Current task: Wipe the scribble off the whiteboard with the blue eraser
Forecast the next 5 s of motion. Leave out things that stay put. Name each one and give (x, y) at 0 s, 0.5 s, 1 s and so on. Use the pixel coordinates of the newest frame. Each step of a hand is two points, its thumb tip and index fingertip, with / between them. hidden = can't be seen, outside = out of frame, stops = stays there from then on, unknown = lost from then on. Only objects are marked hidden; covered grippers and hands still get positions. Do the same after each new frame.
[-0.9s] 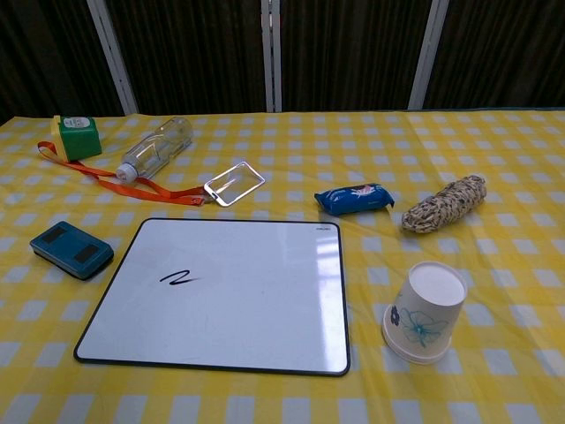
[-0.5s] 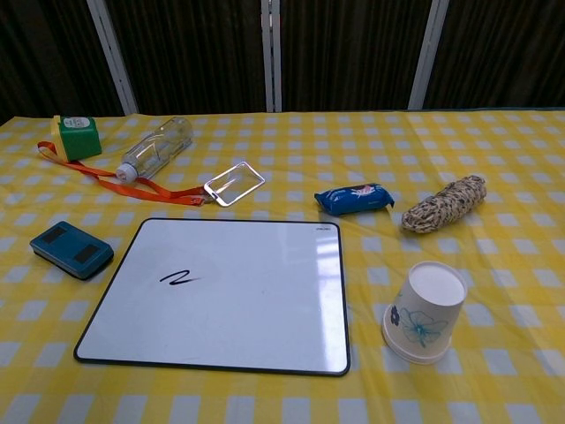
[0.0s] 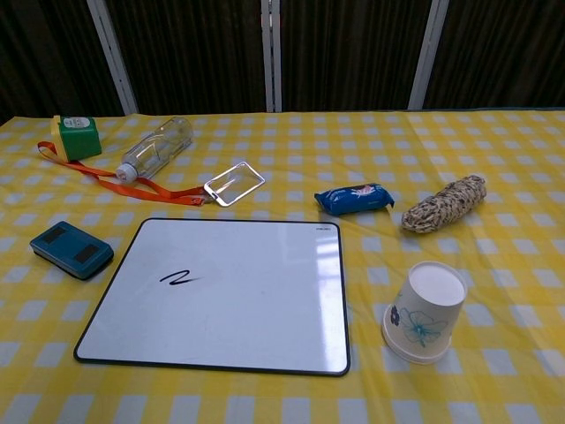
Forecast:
blue whiteboard eraser: (72, 250) (72, 250) (72, 250) (73, 249) (81, 235) (128, 217) (200, 252) (231, 278) (192, 267) (178, 270) (214, 307)
left robot hand: outside (0, 247)/(31, 193) (33, 260)/(77, 213) (58, 264)/(99, 230) (76, 251)/(107, 222) (124, 236)/(150, 200) (195, 271)/(221, 234) (227, 298)/(255, 260) (189, 285)/(215, 250) (177, 288)/(202, 253) (211, 328)/(240, 289)

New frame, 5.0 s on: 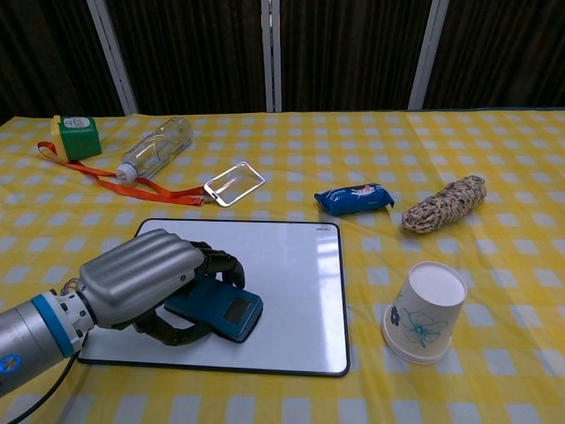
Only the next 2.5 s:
blue whiteboard eraser: (214, 307) (158, 278) (81, 214) (33, 204) (55, 240) (60, 252)
left robot hand: (211, 328)/(240, 289) (157, 297)/(183, 260) (81, 233)/(103, 196) (32, 223)/(53, 185) (34, 263)/(66, 187) (7, 249)/(22, 158)

